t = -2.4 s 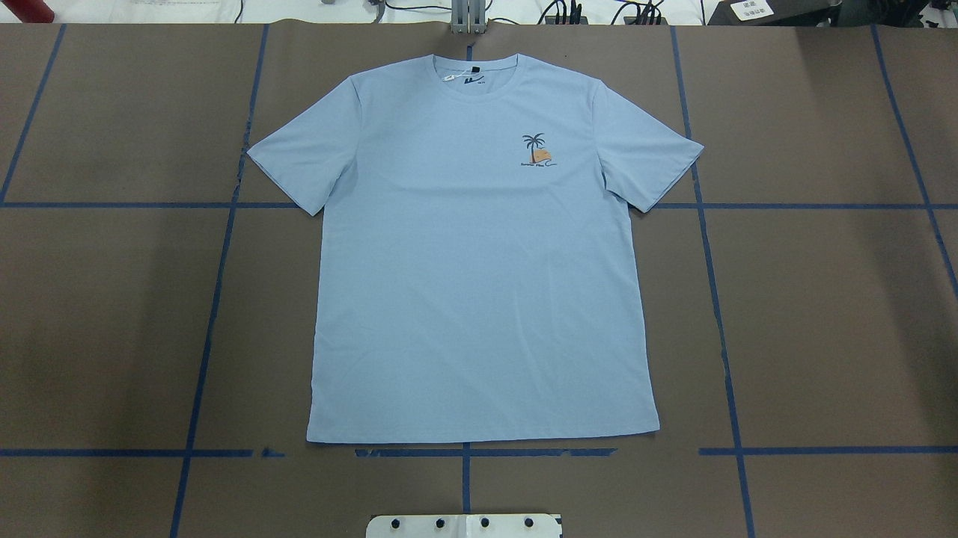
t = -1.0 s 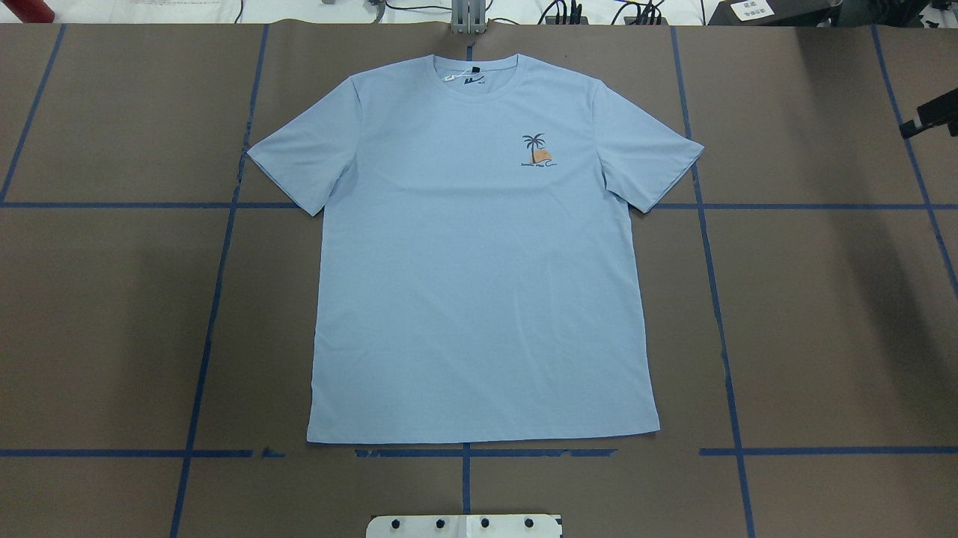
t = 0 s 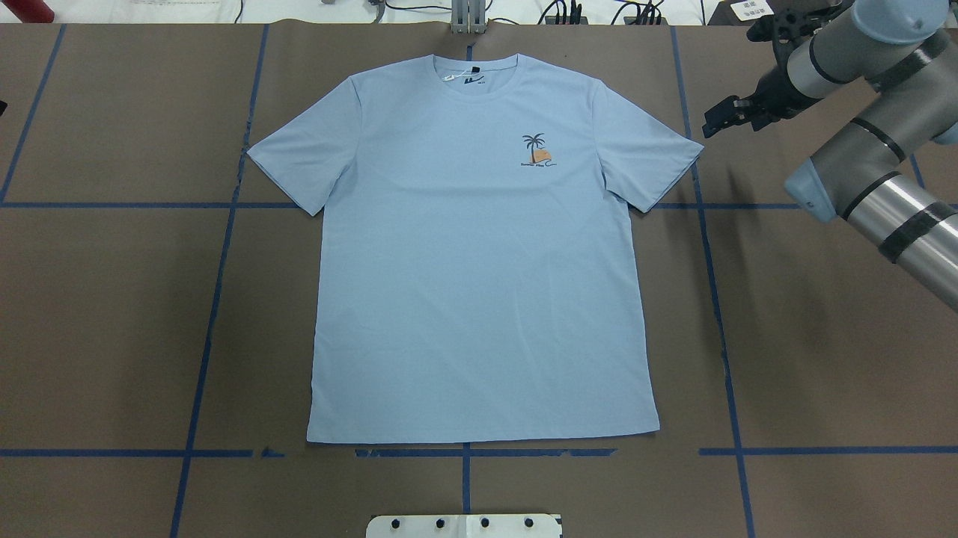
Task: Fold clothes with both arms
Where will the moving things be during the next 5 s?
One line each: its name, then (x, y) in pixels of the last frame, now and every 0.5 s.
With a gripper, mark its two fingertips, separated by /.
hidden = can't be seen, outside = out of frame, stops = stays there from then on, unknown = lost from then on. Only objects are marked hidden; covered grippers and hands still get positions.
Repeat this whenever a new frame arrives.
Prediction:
robot's left gripper: outside/(0, 111) outside/(1, 110) outside/(2, 109) outside/(1, 107) outside/(2, 106) outside/(3, 106) outside/(3, 106) outside/(3, 105) outside/(6, 100) outside/(11, 92) outside/(14, 88)
robot's right gripper: (706, 133)/(751, 126) (676, 143)/(720, 136) (676, 150)/(718, 144) (682, 152)/(711, 148) (694, 147)/(695, 147) (678, 134)/(679, 134) (606, 132)/(606, 132) (528, 87)/(528, 87) (502, 90)/(523, 86) (505, 94)/(554, 86) (544, 130)/(594, 120)

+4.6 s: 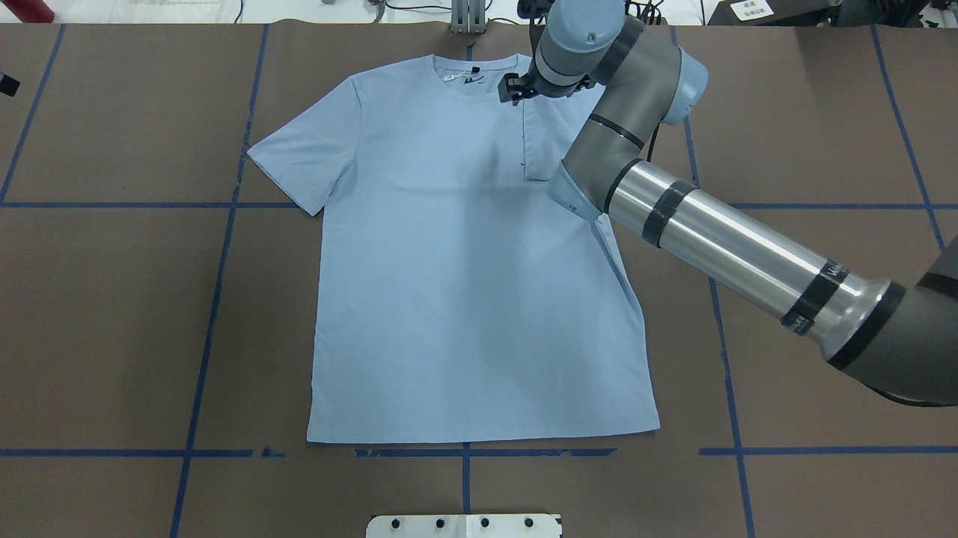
robot's left gripper: outside/(13, 90) outside/(15, 88) outside/(14, 89) outside/(15, 90) outside/(18, 92) outside/(18, 92) outside/(19, 91) outside/(20, 88) outside/(21, 86) (43, 91)/(95, 104) (160, 118)/(213, 123)
robot's right gripper: (515, 100)/(564, 92) (552, 141)/(602, 129) (561, 181)/(610, 164) (572, 192)/(621, 174) (583, 198)/(632, 180) (582, 198)/(631, 180) (588, 198)/(636, 180) (623, 183)/(672, 162) (641, 165)/(690, 143) (650, 130)/(703, 112) (690, 129)/(748, 116)

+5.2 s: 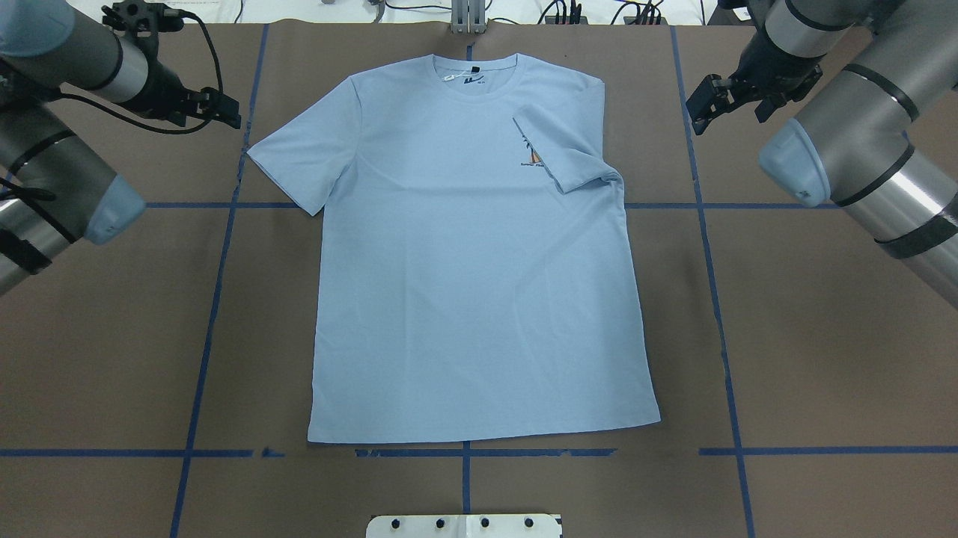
robot's left gripper: (189, 121)/(240, 124) (229, 126)/(276, 128) (239, 139)/(282, 142) (247, 144)/(280, 146) (261, 144)/(270, 144) (277, 139)/(278, 139) (391, 160)/(391, 160) (428, 154)/(428, 154) (416, 137)/(435, 132) (382, 164)/(431, 151) (319, 197)/(373, 190)
robot's right gripper: (698, 130)/(756, 118) (716, 126)/(774, 117) (718, 122)/(776, 115) (717, 119)/(775, 112) (714, 116)/(772, 110) (726, 105)/(785, 99) (730, 104)/(789, 98) (730, 108)/(789, 103) (729, 112)/(788, 107) (738, 156)/(797, 152) (690, 257)/(753, 258)

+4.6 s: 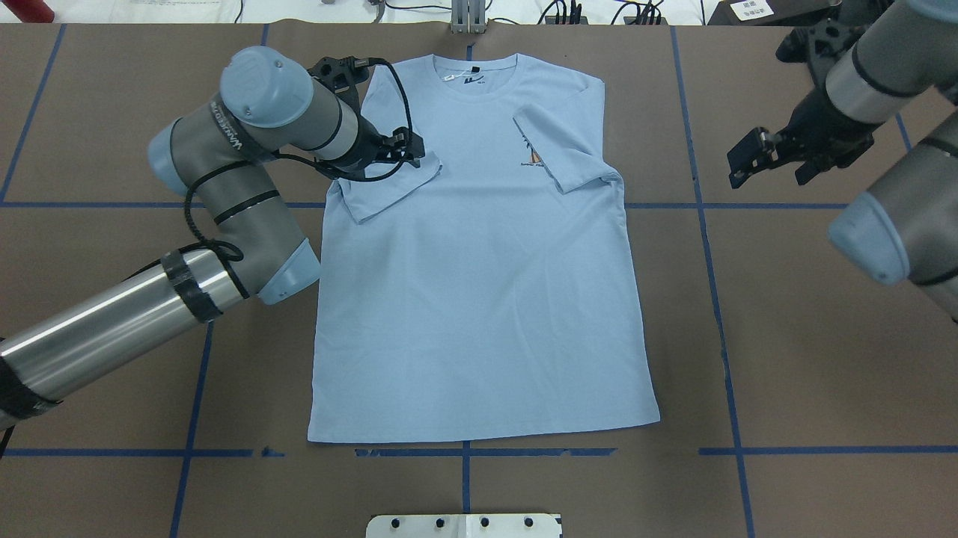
robot's left gripper: (368, 173)/(418, 161) (305, 205)/(359, 200) (287, 217)/(343, 213) (288, 218)/(343, 213) (289, 219)/(345, 214) (290, 219)/(345, 214) (290, 219)/(345, 215) (295, 233)/(350, 228) (294, 337)/(349, 324) (295, 414)/(352, 396) (301, 437)/(354, 420)
robot's right gripper: (734, 180)/(794, 177) (673, 284)/(734, 287) (638, 369)/(697, 374) (619, 399)/(677, 401) (620, 408)/(676, 410) (629, 411)/(665, 412) (644, 413)/(647, 413) (636, 412)/(638, 412) (632, 410)/(634, 410) (634, 404)/(635, 405) (634, 399)/(636, 399)

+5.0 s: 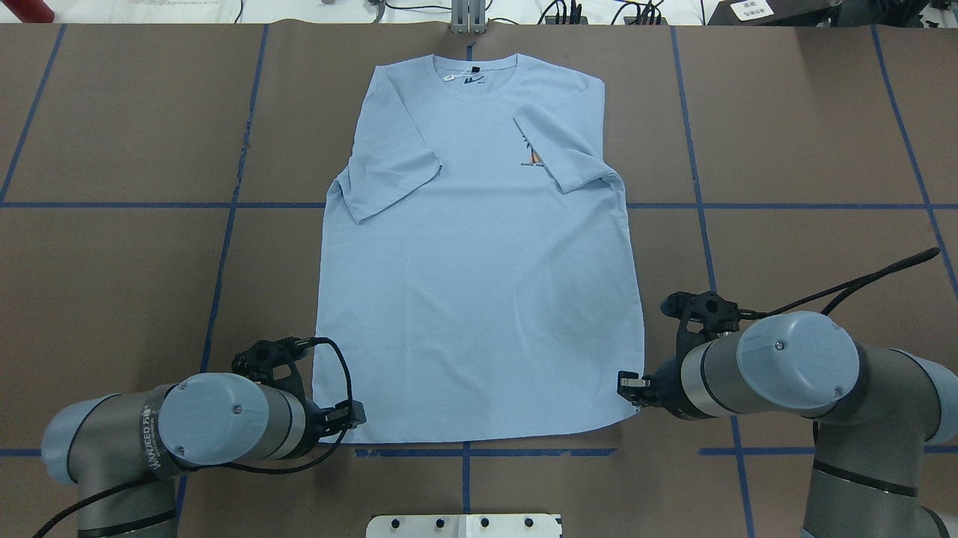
light blue t-shirt: (481, 257) (481, 257) (481, 257) (481, 257) (480, 264) (473, 313) (476, 331) (479, 348) (480, 341) (477, 302) (472, 276)
robot's left gripper: (301, 437)/(353, 420) (296, 433)/(344, 418) (307, 430)/(335, 421) (320, 430)/(325, 428) (319, 434)/(320, 434) (311, 499)/(313, 498) outside outside (280, 486)/(282, 486) (283, 375)/(285, 375) (278, 241)/(280, 241)
robot's right gripper: (635, 398)/(636, 399) (636, 395)/(637, 395) (636, 394)/(637, 394) (636, 395)/(637, 395) (638, 405)/(639, 405) (660, 454)/(662, 454) (703, 535)/(704, 535) (699, 528)/(701, 528) (668, 421)/(670, 422) (647, 297)/(649, 298) (636, 210)/(637, 211)

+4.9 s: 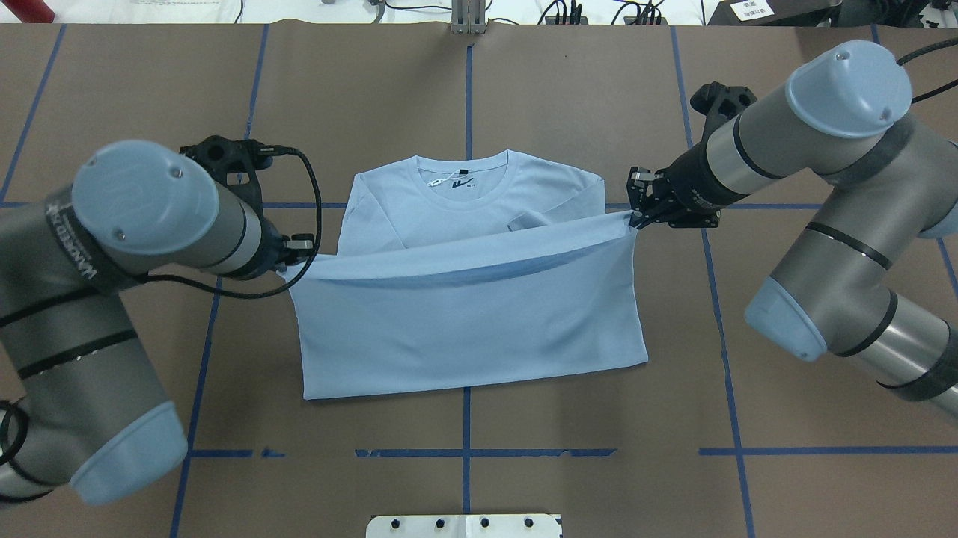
light blue t-shirt: (472, 278) (473, 269) (473, 265) (473, 261) (474, 261) (474, 263) (474, 263) (474, 263) (473, 263) (493, 287) (526, 327)
robot's left gripper: (280, 263)/(282, 263) (296, 204)/(297, 203) (303, 191)/(304, 191) (309, 188)/(310, 188) (314, 187)/(316, 186) (305, 188)/(327, 185) (288, 188)/(342, 180) stops
robot's right gripper: (634, 222)/(635, 222) (627, 179)/(628, 180) (615, 167)/(616, 167) (618, 163)/(619, 163) (614, 165)/(616, 166) (607, 160)/(630, 171) (606, 204)/(655, 224) (619, 302)/(671, 316) (615, 327)/(653, 335) (633, 333)/(635, 333) (668, 399)/(669, 399)

